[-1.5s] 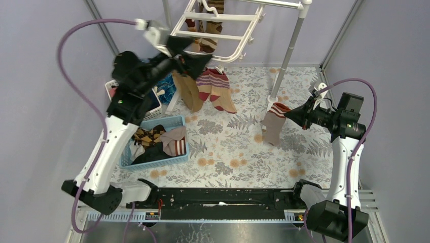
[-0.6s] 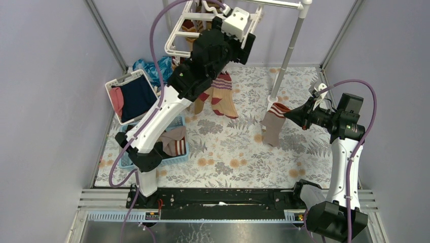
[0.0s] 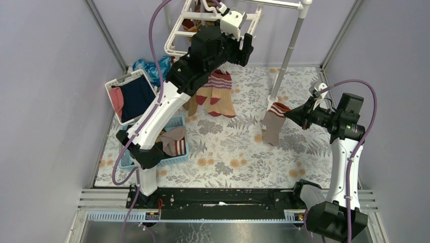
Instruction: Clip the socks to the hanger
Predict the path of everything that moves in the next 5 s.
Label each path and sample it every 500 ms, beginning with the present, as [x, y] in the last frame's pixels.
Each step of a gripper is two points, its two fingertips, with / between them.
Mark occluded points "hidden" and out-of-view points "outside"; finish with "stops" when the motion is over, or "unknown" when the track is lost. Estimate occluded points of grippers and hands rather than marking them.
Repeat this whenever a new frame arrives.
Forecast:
white clip hanger: [214, 21] [219, 21] [223, 21] [229, 21] [236, 20] [238, 20] [237, 21] [234, 23] [232, 26] stops
grey sock with red striped cuff: [273, 124] [273, 124] [273, 124] [273, 124] [273, 124] [273, 124] [273, 124] [273, 124] [270, 125] [258, 122] [239, 117]
robot's left gripper: [230, 38]/[248, 46] [232, 42]/[246, 48] [235, 46]/[240, 49] [236, 50]/[240, 54] [229, 52]/[232, 56] [218, 51]/[220, 55] [210, 47]/[212, 50] [206, 44]/[210, 49] [195, 33]/[203, 44] [180, 80]/[193, 98] [187, 86]/[196, 100]
robot's right gripper: [285, 113]/[285, 113] [284, 113]/[284, 113] [284, 113]/[284, 113] [284, 114]/[284, 114] [284, 114]/[284, 114] [284, 114]/[284, 114] [284, 114]/[284, 114] [283, 115]/[283, 115] [282, 116]/[282, 116] [266, 111]/[266, 111] [242, 102]/[242, 102]

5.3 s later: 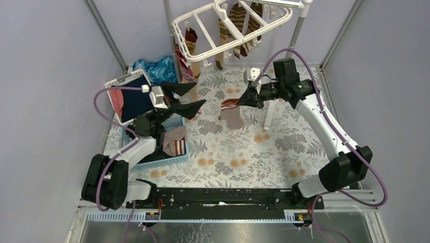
grey sock with red striped cuff: [231, 113] [236, 121] [235, 118] [236, 120] [235, 119] [235, 119] [234, 119] [234, 119] [234, 119] [233, 118] [227, 110]
robot's left gripper: [195, 82]/[204, 97] [196, 68]/[210, 82] [202, 60]/[211, 74] [204, 61]/[213, 73] [203, 56]/[212, 70] [202, 54]/[210, 67] [200, 52]/[209, 63] [202, 51]/[211, 62] [203, 53]/[209, 60] [205, 55]/[208, 59] [205, 55]/[207, 57]
robot's right gripper: [236, 104]/[236, 104] [238, 105]/[238, 105] [238, 107]/[238, 107] [238, 107]/[238, 107] [238, 107]/[238, 107] [238, 107]/[238, 107] [238, 107]/[238, 107] [237, 107]/[237, 107] [237, 107]/[237, 107] [237, 106]/[237, 106] [229, 95]/[229, 95]

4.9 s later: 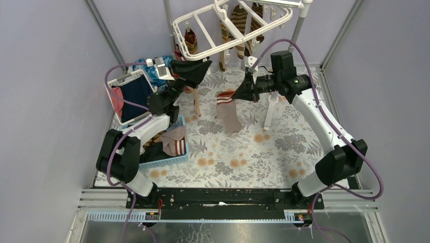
grey sock with red striped cuff: [228, 111] [215, 97] [211, 96] [212, 94] stops
robot's left gripper: [205, 55]/[207, 58] [205, 54]/[207, 57] [206, 54]/[207, 56] [207, 55]/[208, 58] [206, 54]/[207, 57] [206, 54]/[207, 56] [204, 51]/[209, 62] [191, 63]/[199, 74] [180, 86]/[194, 95] [173, 113]/[188, 113] [178, 130]/[187, 132]
robot's right gripper: [231, 97]/[231, 97] [220, 83]/[220, 83] [214, 81]/[214, 81] [214, 78]/[214, 78] [214, 76]/[214, 76] [214, 76]/[214, 76] [213, 76]/[213, 75] [216, 92]/[220, 78] [229, 113]/[234, 95] [244, 130]/[247, 114] [244, 131]/[247, 114]

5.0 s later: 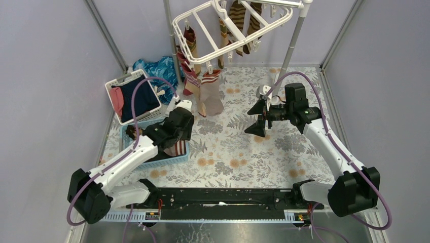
grey sock with red striped cuff: [173, 141] [173, 141] [178, 134] [183, 127] [206, 120] [235, 115] [234, 114] [236, 126] [242, 147] [242, 144] [241, 135]
robot's left gripper: [178, 129]/[188, 131] [178, 134]/[185, 136] [180, 134]/[180, 134] [170, 110]/[170, 110] [207, 102]/[207, 102] [230, 98]/[230, 98] [238, 97]/[238, 97] [215, 104]/[218, 106] [208, 136]/[214, 147] [232, 150]/[236, 166] [241, 149]/[246, 161]
robot's right gripper: [244, 131]/[247, 114] [245, 132]/[247, 115] [245, 132]/[247, 115] [245, 133]/[246, 115] [246, 141]/[243, 121] [240, 139]/[237, 123] [237, 129]/[236, 119] [238, 126]/[238, 126] [245, 137]/[245, 137] [243, 133]/[243, 133] [243, 126]/[243, 126]

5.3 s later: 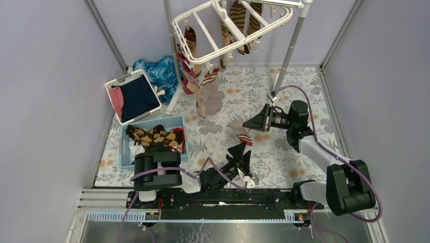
grey sock with red striped cuff: [241, 133] [242, 132] [242, 132] [240, 137] [235, 144] [238, 152] [242, 156] stops
robot's left gripper: [244, 143]/[249, 151] [243, 142]/[245, 145] [237, 141]/[237, 141] [238, 146]/[238, 146] [230, 138]/[230, 138] [241, 142]/[241, 142] [243, 144]/[243, 144] [241, 143]/[241, 143] [219, 136]/[227, 159] [225, 141]/[231, 160] [233, 142]/[237, 155]
robot's right gripper: [243, 125]/[243, 125] [243, 124]/[243, 124] [243, 124]/[243, 124] [243, 126]/[244, 127] [250, 137]/[252, 120] [247, 155]/[239, 133] [245, 153]/[240, 140] [241, 145]/[241, 145] stops

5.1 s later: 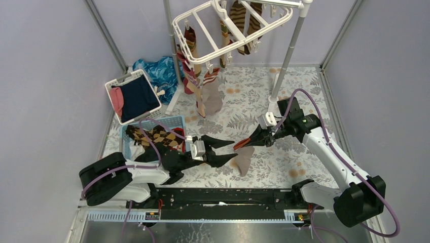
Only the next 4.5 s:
grey sock with red striped cuff: [244, 156] [240, 149] [233, 136] [230, 133] [231, 137] [233, 139] [232, 136] [229, 133] [225, 122] [223, 118]
robot's left gripper: [234, 142]/[238, 153] [238, 145]/[238, 145] [233, 127]/[233, 127] [229, 126]/[229, 126] [230, 124]/[231, 126] [230, 127]/[234, 135] [234, 127]/[236, 133] [233, 127]/[233, 127] [222, 111]/[222, 111] [221, 107]/[221, 107]
robot's right gripper: [242, 145]/[242, 145] [242, 145]/[242, 144] [244, 133]/[242, 110] [238, 129]/[237, 111] [237, 124]/[237, 124] [238, 126]/[238, 126] [238, 126]/[238, 126] [241, 136]/[237, 116] [233, 105]/[238, 85] [231, 91]/[237, 72]

